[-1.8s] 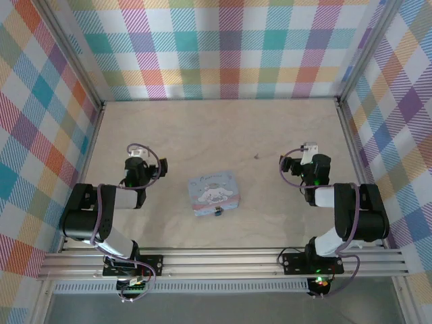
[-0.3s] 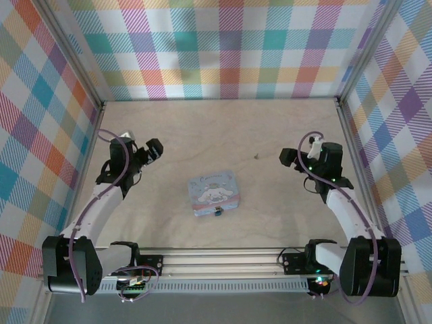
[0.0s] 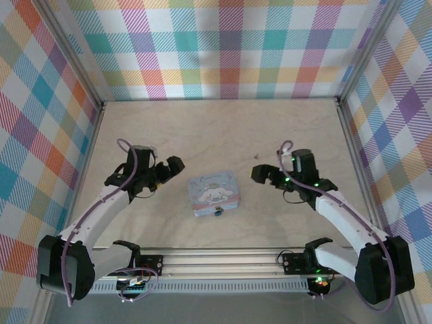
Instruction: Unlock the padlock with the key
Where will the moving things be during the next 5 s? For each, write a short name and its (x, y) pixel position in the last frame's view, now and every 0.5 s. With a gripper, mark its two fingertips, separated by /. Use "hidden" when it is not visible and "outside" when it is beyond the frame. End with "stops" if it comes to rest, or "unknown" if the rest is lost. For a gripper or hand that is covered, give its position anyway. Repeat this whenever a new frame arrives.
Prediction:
light blue cartoon tin box: (214, 193) (214, 193) (212, 185) (210, 171) (209, 167) stops
small blue padlock: (218, 212) (218, 212) (213, 203) (205, 186) (205, 182) stops
robot's left gripper: (164, 179)/(182, 166) (186, 200)/(202, 189) (192, 192)/(207, 182) (190, 158)/(204, 148) (181, 155)/(198, 144) (160, 162)/(179, 152) (155, 183)/(174, 173) (155, 184)/(175, 173) (156, 183)/(175, 173) (156, 184)/(175, 174) (167, 178)/(182, 164)
robot's right gripper: (252, 172)/(269, 177) (227, 190)/(245, 193) (219, 186)/(235, 189) (211, 175)/(227, 178) (224, 165)/(243, 169) (252, 158)/(271, 164) (253, 153)/(270, 158) (255, 155)/(263, 157) (254, 157)/(259, 158) (256, 156)/(256, 157) (255, 157)/(255, 157)

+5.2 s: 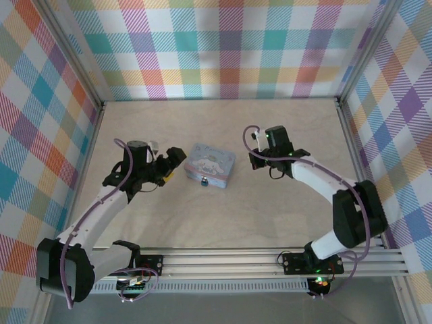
small silver key: hidden (235, 156) (224, 156) (220, 157) (220, 156) (219, 156) (218, 155) (218, 153) (216, 150) (212, 143) (211, 143)
robot's left gripper: (174, 172)/(186, 157) (198, 165)/(203, 147) (213, 157)/(216, 143) (218, 154)/(219, 144) (218, 150)/(219, 146) (218, 153)/(218, 150) (218, 154)/(218, 151) (218, 153)/(218, 153) (215, 147)/(215, 147) (209, 136)/(209, 136) (209, 137)/(210, 137)
robot's right gripper: (251, 155)/(252, 155) (235, 157)/(235, 157) (226, 156)/(227, 156) (222, 158)/(223, 157) (222, 158)/(222, 158) (221, 157)/(222, 157) (220, 156)/(220, 156) (220, 155)/(220, 155) (232, 151)/(240, 147) (222, 152)/(225, 149) (212, 146)/(214, 144)

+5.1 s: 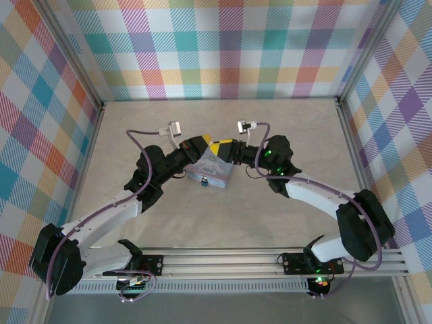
small silver key: (211, 143) (210, 143) (212, 147) (219, 162) (215, 167) (214, 167) (214, 167) (215, 167) stops
robot's left gripper: (209, 137)/(209, 137) (209, 136)/(209, 136) (205, 140)/(210, 138) (186, 160)/(198, 155) (182, 185)/(196, 184) (189, 187)/(202, 188) (193, 186)/(204, 188) (200, 181)/(210, 183) (207, 183)/(215, 185) (206, 181)/(213, 182) (209, 181)/(212, 181)
robot's right gripper: (211, 147)/(213, 145) (210, 145)/(211, 144) (212, 146)/(212, 146) (222, 165)/(223, 165) (218, 167)/(218, 167) (215, 167)/(215, 167) (216, 167)/(216, 167) stops

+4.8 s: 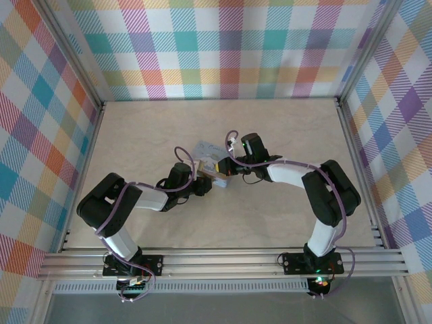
small silver key: (215, 167) (223, 168) (227, 189) (222, 191) (220, 190) (218, 189) stops
robot's right gripper: (216, 168)/(217, 168) (226, 170)/(226, 169) (231, 191)/(231, 191) (225, 196)/(225, 195) (222, 194)/(222, 193) (220, 191)/(221, 190) stops

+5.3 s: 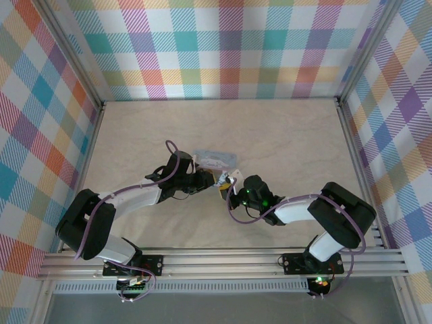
small silver key: (218, 187) (217, 185) (216, 183) (218, 185) (221, 188) (221, 189) (221, 192) (219, 194) (217, 195) stops
robot's left gripper: (212, 183)/(215, 182) (212, 182)/(214, 181) (211, 182)/(214, 180) (214, 182)/(217, 181) (217, 187)/(221, 185) (218, 186)/(222, 184) (213, 190)/(222, 185) (200, 194)/(209, 187) (204, 192)/(209, 185) (207, 194)/(211, 188) (209, 193)/(212, 188)
robot's right gripper: (220, 188)/(220, 188) (219, 186)/(219, 185) (217, 183)/(217, 183) (219, 185)/(219, 185) (222, 190)/(222, 190) (223, 189)/(223, 189) (223, 192)/(223, 192) (221, 193)/(221, 193) (218, 196)/(218, 196) stops

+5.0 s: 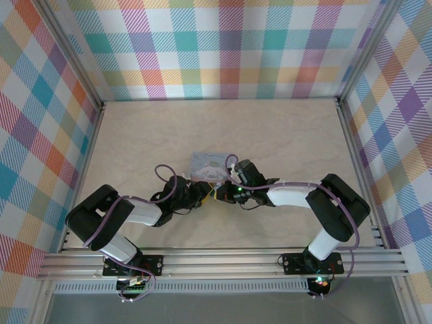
robot's right gripper: (215, 197)/(215, 197) (213, 194)/(213, 194) (214, 192)/(217, 194) (225, 187)/(235, 189) (236, 179)/(256, 171) (235, 190)/(250, 168) (230, 204)/(237, 178) (222, 216)/(223, 195) (215, 209)/(218, 195) (212, 203)/(214, 194) (212, 200)/(214, 195)

